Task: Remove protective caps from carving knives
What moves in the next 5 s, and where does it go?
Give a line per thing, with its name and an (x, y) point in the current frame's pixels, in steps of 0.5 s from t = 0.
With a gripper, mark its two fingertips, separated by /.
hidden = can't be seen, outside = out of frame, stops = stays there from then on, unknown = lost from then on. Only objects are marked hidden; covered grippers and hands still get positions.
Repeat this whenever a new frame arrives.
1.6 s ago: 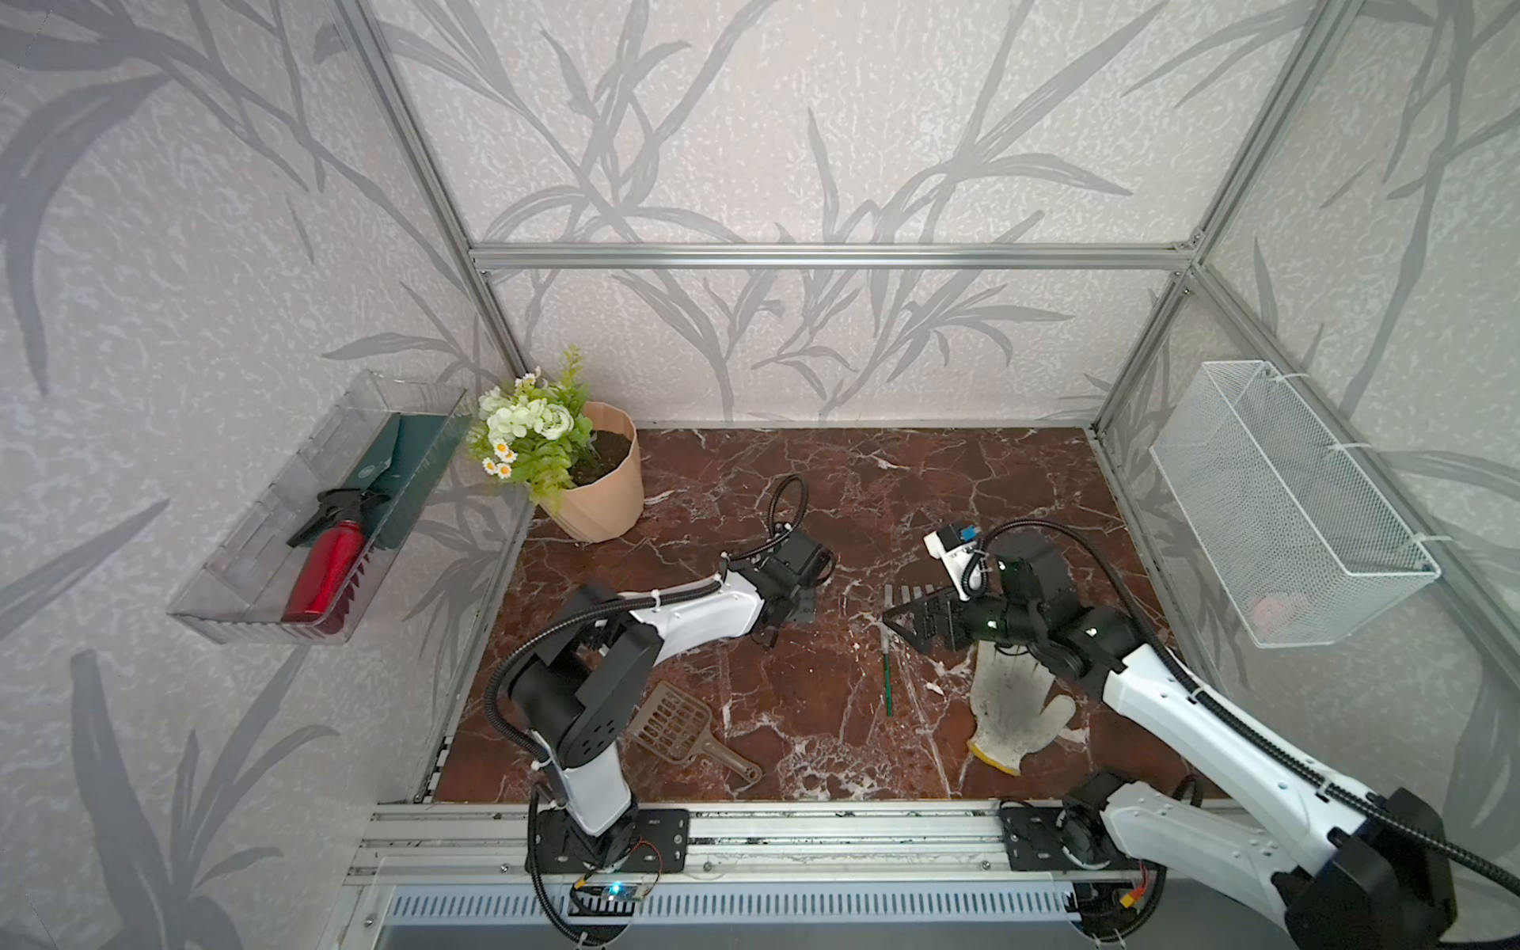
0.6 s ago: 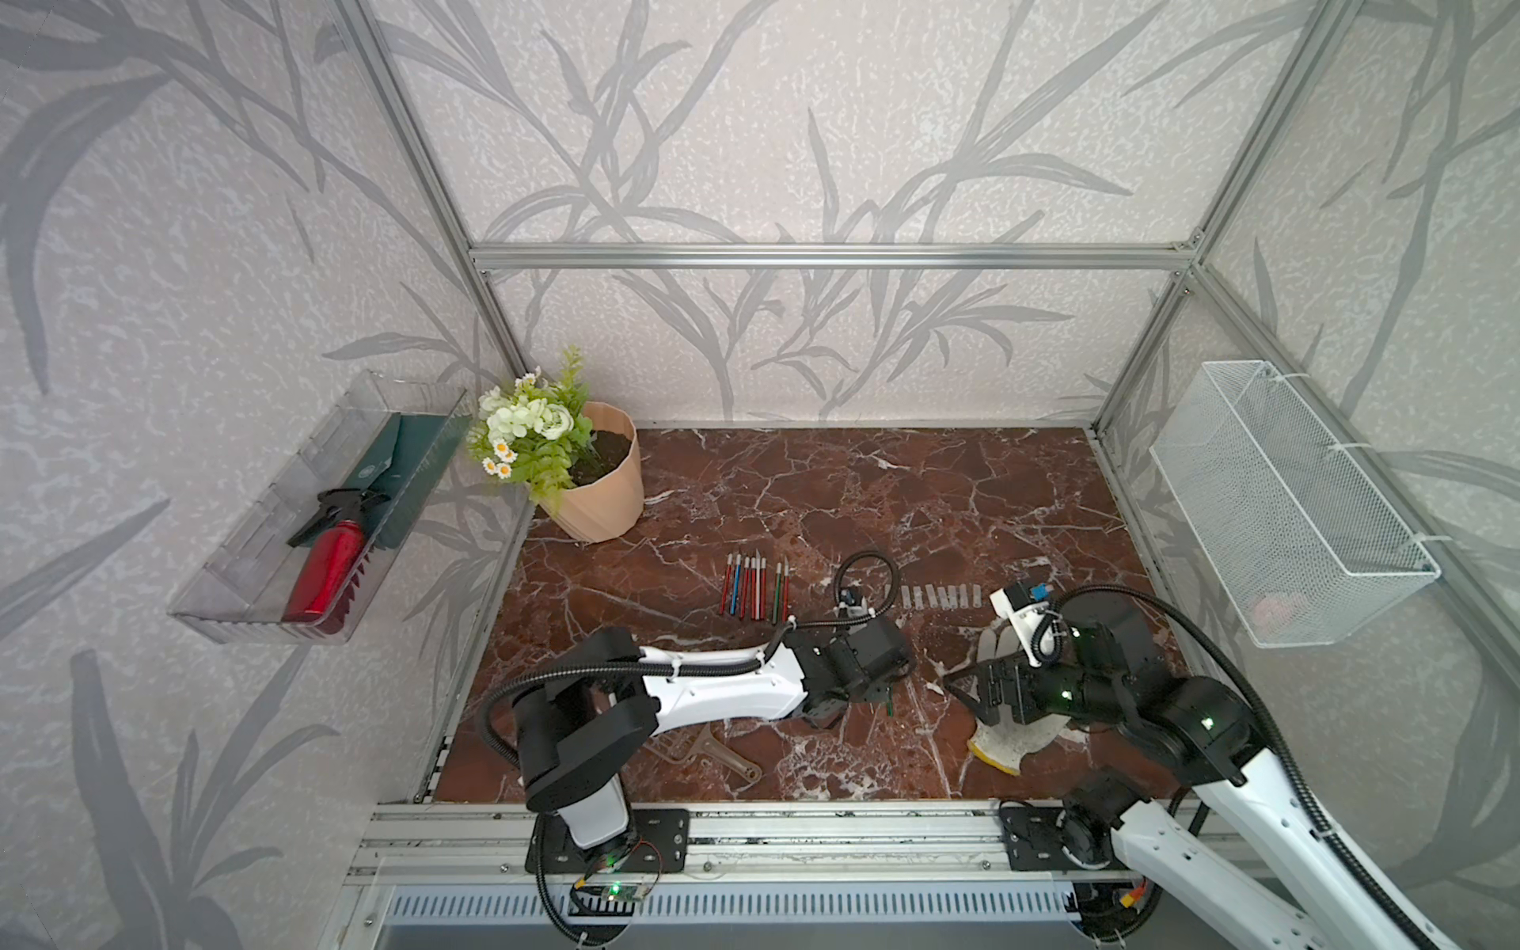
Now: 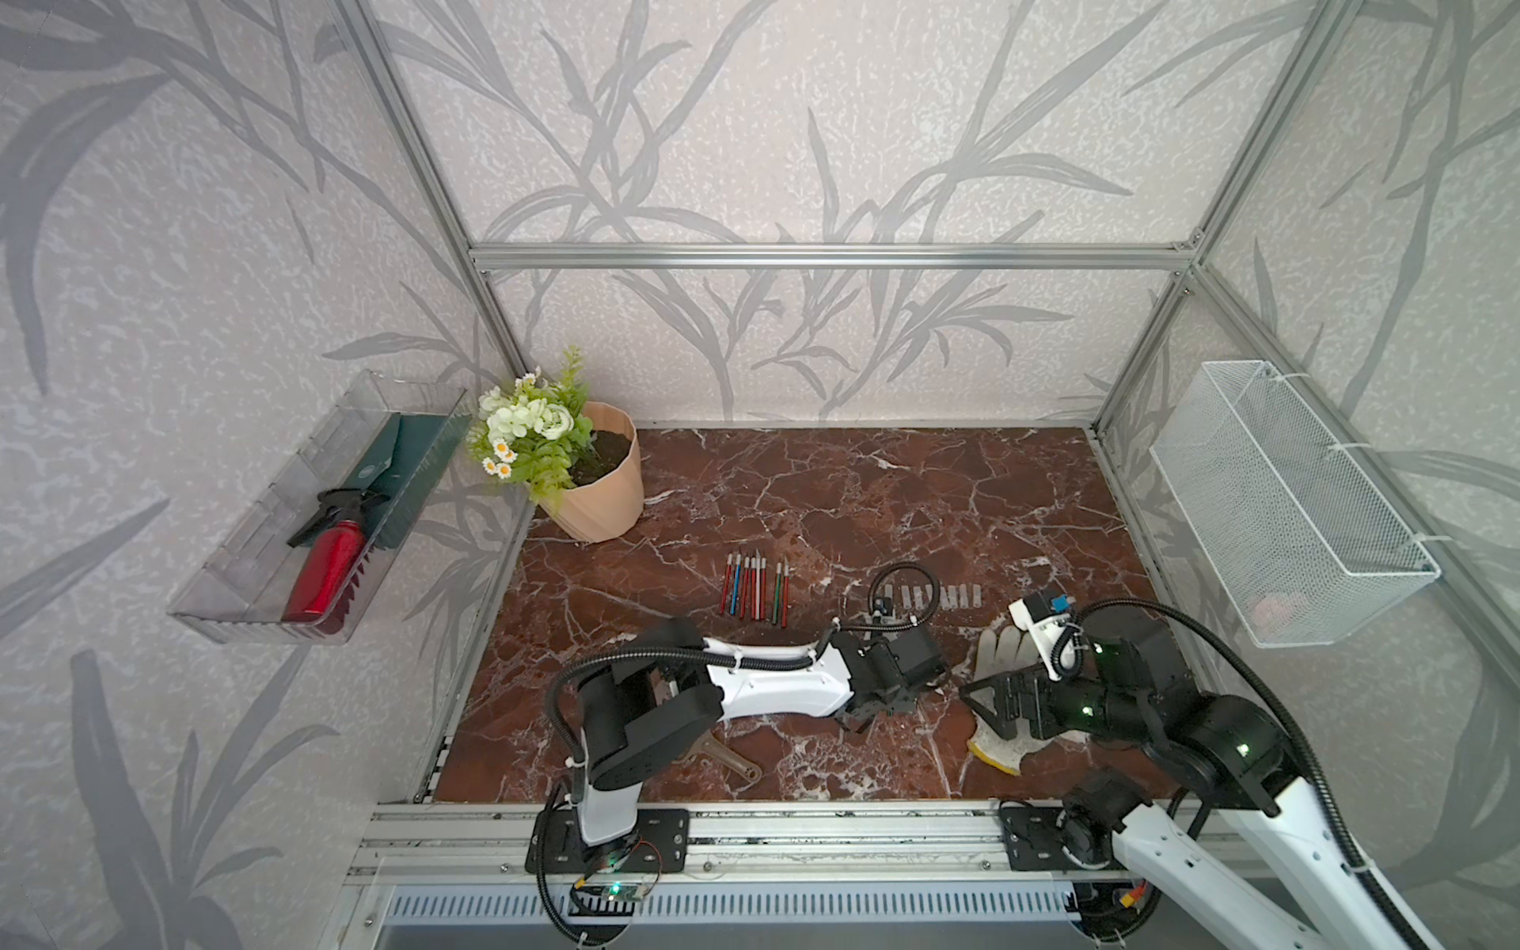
green-handled carving knife: hidden hidden hidden hidden (848, 654) (834, 634) stops
small translucent protective cap: hidden hidden hidden hidden (855, 619) (841, 601) (840, 599) (838, 601) (836, 601) stops
left gripper: (881, 696)/(900, 691) (882, 695)/(898, 691) (883, 694)/(896, 691) (875, 688)/(886, 686) (836, 674)/(845, 672) (824, 660)/(834, 660) stops
right gripper: (957, 691)/(1002, 736) (956, 689)/(1001, 734) (955, 687)/(1000, 732) (947, 673)/(987, 716) (919, 641)/(946, 672) (884, 606)/(903, 625) (848, 583)/(864, 601) (838, 587)/(849, 604) (834, 591)/(846, 606) (831, 591)/(841, 603) (826, 587)/(834, 596)

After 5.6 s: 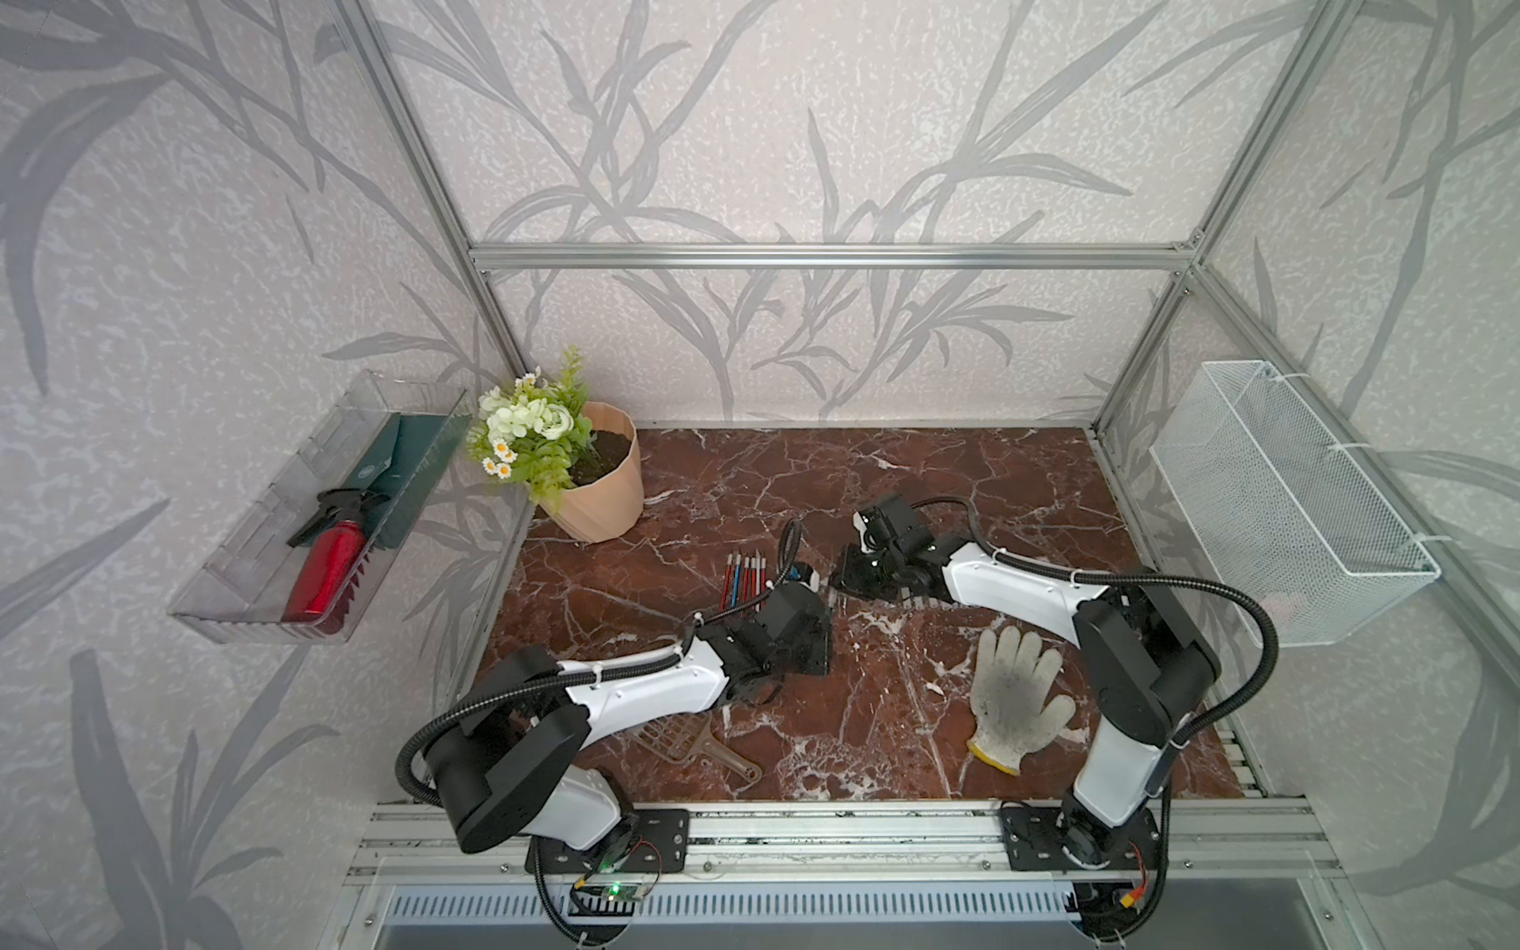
right gripper: (831, 582)/(838, 589) (836, 577)/(843, 584) (850, 558)/(857, 565) (862, 570)/(869, 577) (867, 578)/(874, 585) (864, 580)/(871, 588) (862, 584)/(869, 591) (862, 586)/(869, 594) (860, 585)/(869, 596) (862, 579)/(872, 591) (876, 582)/(891, 601)

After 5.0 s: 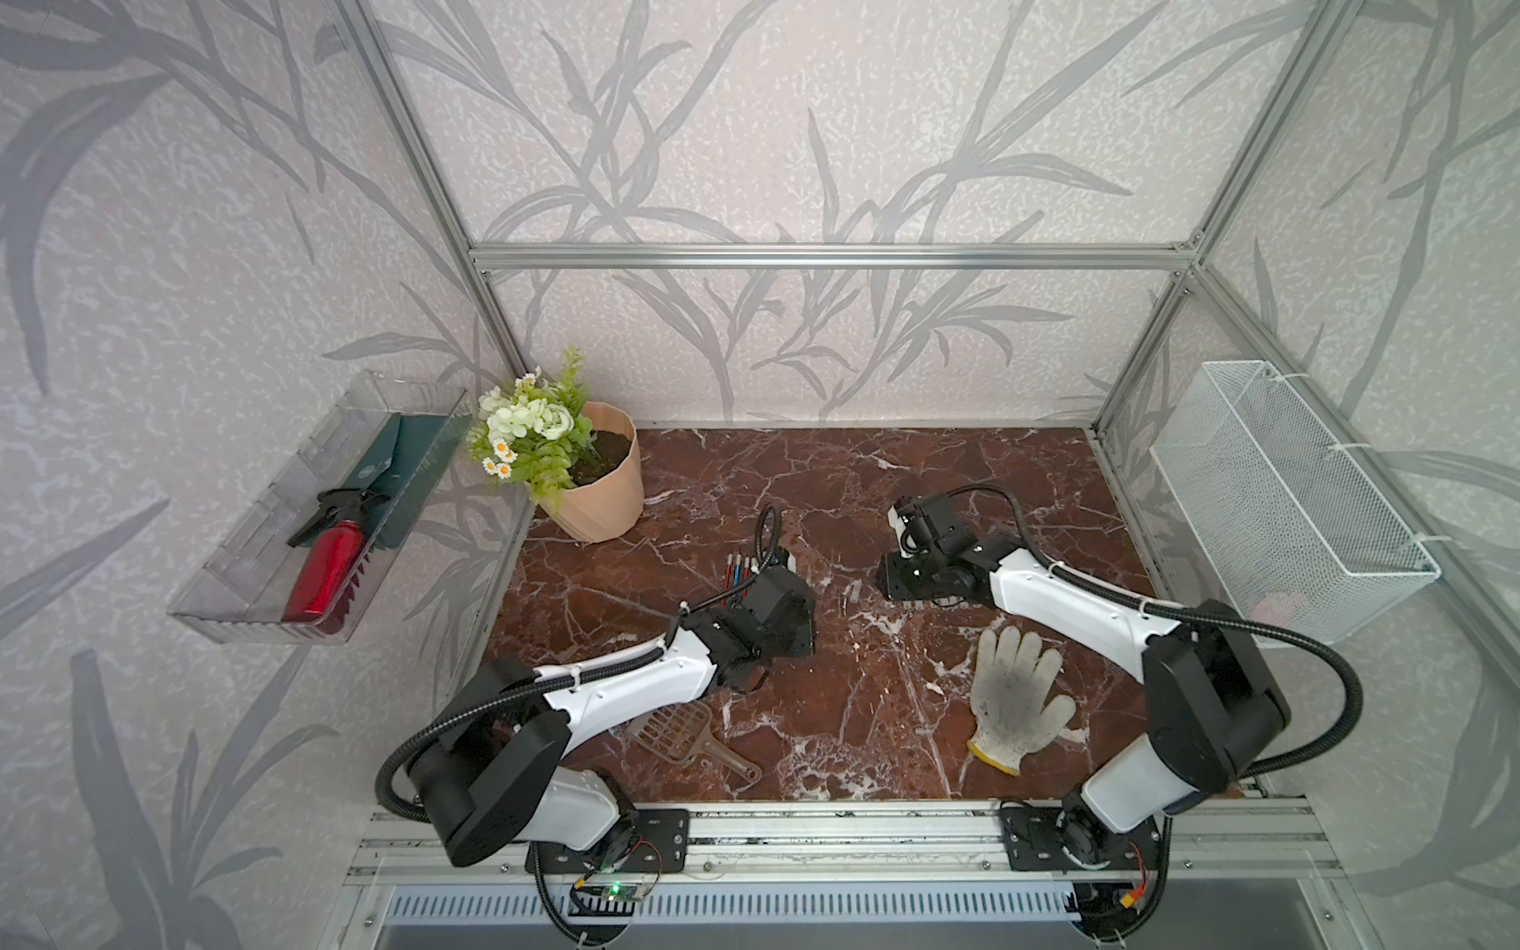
left gripper: (803, 646)/(812, 646) (807, 632)/(817, 632) (802, 624)/(811, 624) (797, 617)/(806, 617) (792, 613)/(804, 613) (791, 611)/(810, 610) (802, 600)/(822, 598) (812, 589)/(834, 587) (784, 574)/(805, 562) (707, 584)/(720, 563) (662, 598)/(663, 567)
right gripper: (876, 582)/(891, 601) (867, 608)/(900, 636) (869, 614)/(906, 646) (870, 621)/(911, 655) (872, 625)/(914, 660) (873, 624)/(915, 660) (878, 621)/(919, 658) (883, 618)/(923, 656) (887, 596)/(923, 637) (898, 564)/(926, 606) (939, 544)/(954, 582)

